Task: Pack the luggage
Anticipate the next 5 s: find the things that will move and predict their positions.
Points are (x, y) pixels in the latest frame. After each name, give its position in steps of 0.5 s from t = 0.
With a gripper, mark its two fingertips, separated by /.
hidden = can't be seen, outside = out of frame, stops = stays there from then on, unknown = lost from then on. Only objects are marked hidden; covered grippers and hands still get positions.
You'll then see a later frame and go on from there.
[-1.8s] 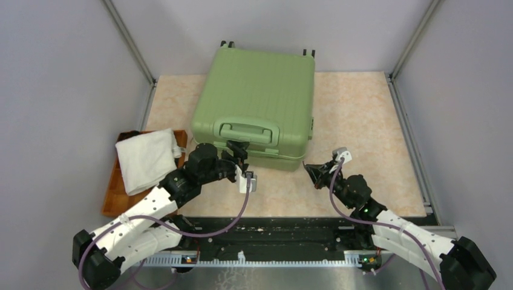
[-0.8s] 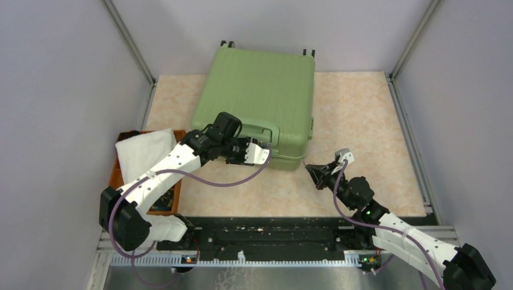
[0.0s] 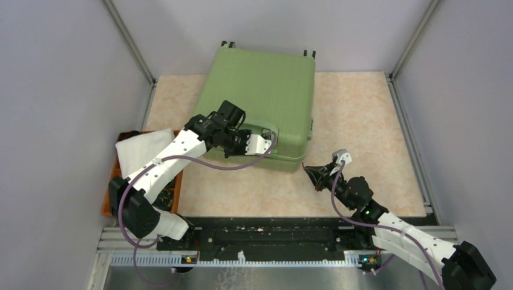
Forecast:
robot's right gripper: (304, 168)/(305, 168) (304, 169)/(304, 169) (284, 180)/(284, 180) (307, 165)/(318, 162) (299, 165)/(306, 161) (303, 162)/(304, 162) (294, 167)/(294, 167) (300, 166)/(314, 163) (299, 164)/(306, 160) (304, 161)/(304, 161) (301, 165)/(301, 165)

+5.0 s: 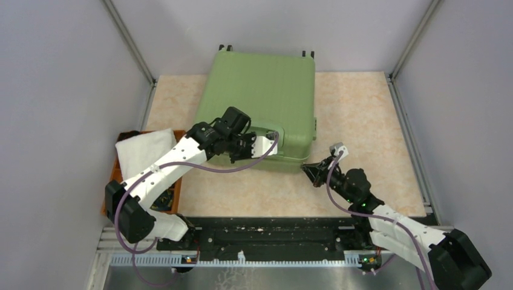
robot's left gripper: (250, 155)/(250, 155) (253, 159)/(253, 159) (262, 157)/(262, 157) stops
robot's right gripper: (301, 165)/(301, 165) (298, 166)/(298, 166) (307, 162)/(307, 162) (310, 164)/(310, 164) (312, 165)/(312, 165) (289, 172)/(289, 172) (312, 161)/(323, 160) (306, 162)/(313, 160) (306, 161)/(312, 159) (306, 161)/(309, 160) (306, 161)/(306, 161)

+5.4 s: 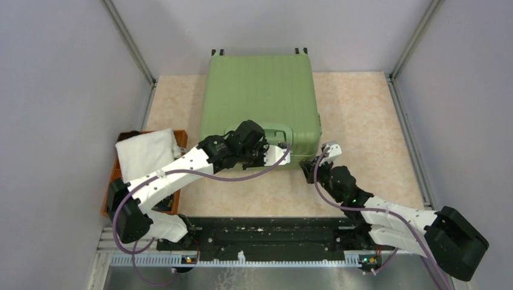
robot's right gripper: (300, 162)/(300, 162) (316, 158)/(316, 158) (306, 164)/(307, 164) (299, 162)/(299, 162) (316, 156)/(316, 156) (307, 163)/(307, 162) (302, 167)/(307, 164) (298, 167)/(302, 166) (304, 164)/(304, 164) (312, 164)/(312, 164) (306, 168)/(306, 168)

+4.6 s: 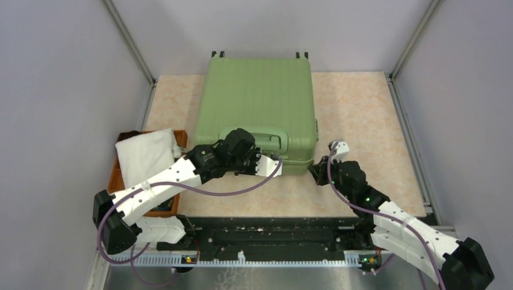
green hard-shell suitcase: (256, 114) (256, 114) (256, 115) (263, 112) (270, 109) stops
robot's left gripper: (255, 161)/(255, 161) (256, 162)/(256, 162) (255, 161)/(255, 161) (259, 161)/(259, 161) (279, 149)/(279, 149) (274, 152)/(274, 152) (281, 147)/(281, 166) (281, 124)/(281, 149) (279, 134)/(278, 151) (277, 135)/(277, 141) (277, 135)/(278, 140)
robot's right gripper: (310, 166)/(310, 166) (307, 169)/(307, 169) (303, 174)/(303, 174) (300, 170)/(300, 170) (321, 153)/(321, 153) (308, 158)/(308, 158) (310, 159)/(317, 157) (312, 165)/(322, 165) (316, 168)/(327, 168) (316, 167)/(327, 167) (316, 152)/(324, 152)

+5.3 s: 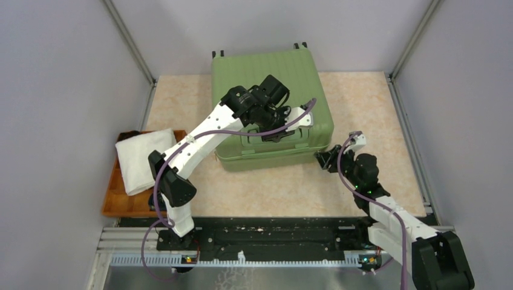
green hard-shell suitcase: (271, 109) (271, 109) (267, 110) (267, 110) (269, 109) (272, 108) (276, 107) (281, 107) stops
robot's left gripper: (277, 134)/(278, 140) (281, 127)/(281, 130) (250, 100)/(250, 100) (190, 133)/(190, 133) (217, 150)/(217, 150) (221, 149)/(221, 149) (214, 134)/(215, 136) (241, 145)/(242, 157) (276, 135)/(273, 157) (300, 145)/(299, 162) (300, 133)/(301, 150)
robot's right gripper: (315, 153)/(321, 152) (313, 155)/(314, 155) (308, 159)/(309, 159) (309, 159)/(309, 159) (310, 157)/(310, 157) (307, 154)/(307, 154) (314, 152)/(318, 151) (308, 157)/(316, 156) (316, 156)/(325, 156) (323, 155)/(334, 156) (326, 156)/(337, 158)

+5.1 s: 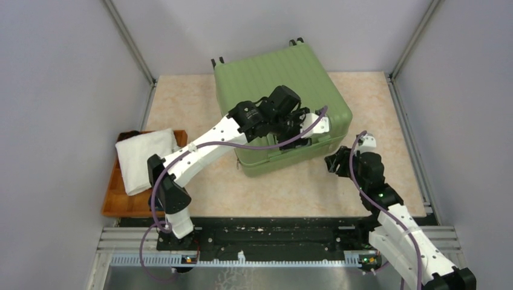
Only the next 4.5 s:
robot's right gripper: (327, 157)/(337, 159) (328, 157)/(339, 158) (331, 152)/(339, 153) (323, 151)/(332, 150) (326, 148)/(326, 148) (323, 152)/(323, 152) (305, 158)/(305, 158) (282, 164)/(282, 164) (252, 172)/(253, 172) (233, 172)/(233, 172)

